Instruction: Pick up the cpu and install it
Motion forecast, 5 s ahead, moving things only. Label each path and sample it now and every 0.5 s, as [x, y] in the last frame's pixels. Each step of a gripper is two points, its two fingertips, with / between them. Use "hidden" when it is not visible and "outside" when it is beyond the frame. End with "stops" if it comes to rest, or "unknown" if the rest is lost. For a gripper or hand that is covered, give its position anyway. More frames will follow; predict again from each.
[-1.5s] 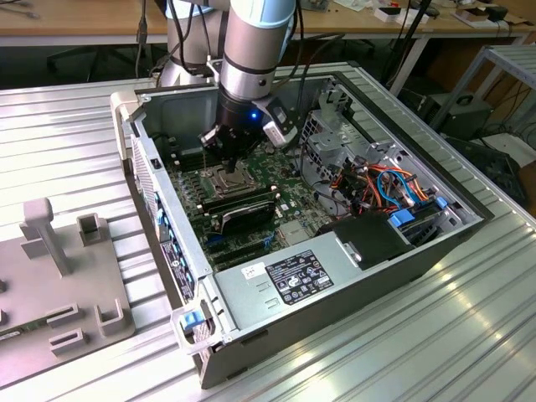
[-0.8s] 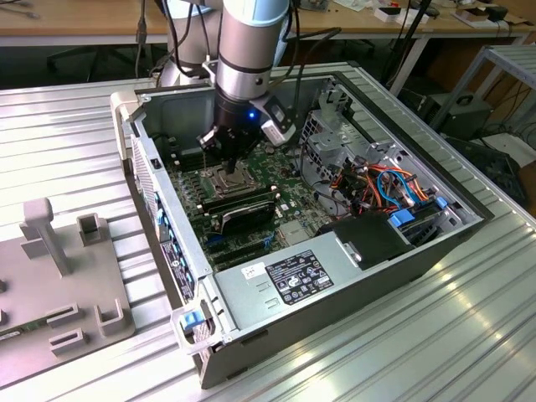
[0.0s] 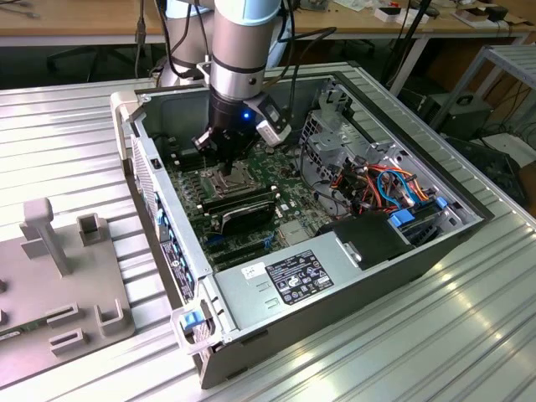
gripper: [225, 171]/[224, 171] [224, 171]/[223, 172] [221, 172]/[221, 172] [215, 174]/[215, 174] [212, 175]/[211, 175] [212, 173]/[212, 173] [213, 167]/[212, 167] [208, 168]/[208, 168] [208, 167]/[207, 167] stops

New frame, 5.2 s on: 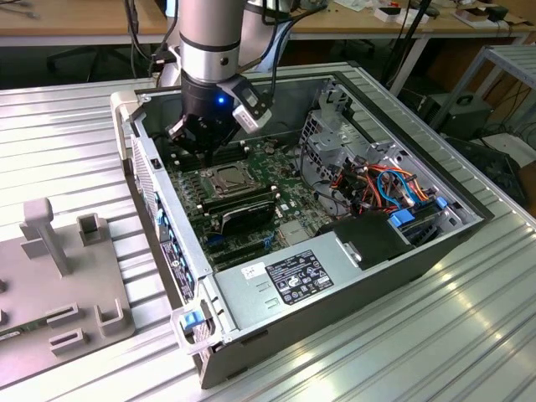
gripper: [207, 163]/[207, 163] [207, 160]/[207, 160] [206, 157]/[206, 158] [201, 154]/[201, 154] [200, 152]/[200, 153] [199, 151]/[199, 152] [198, 151]/[198, 151] [198, 150]/[198, 150] [201, 150]/[201, 150] [207, 149]/[207, 149] [210, 148]/[209, 149]

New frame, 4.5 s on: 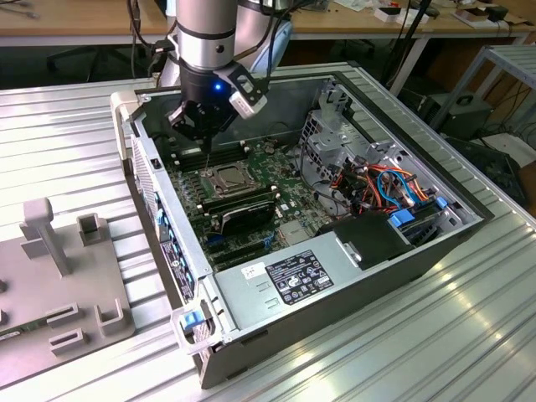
thin metal CPU socket lever: [209, 157] [212, 157] [214, 157] [217, 157] stops
gripper: [207, 149]/[207, 149] [210, 148]/[209, 149] [214, 148]/[214, 148] [218, 150]/[218, 150] stops

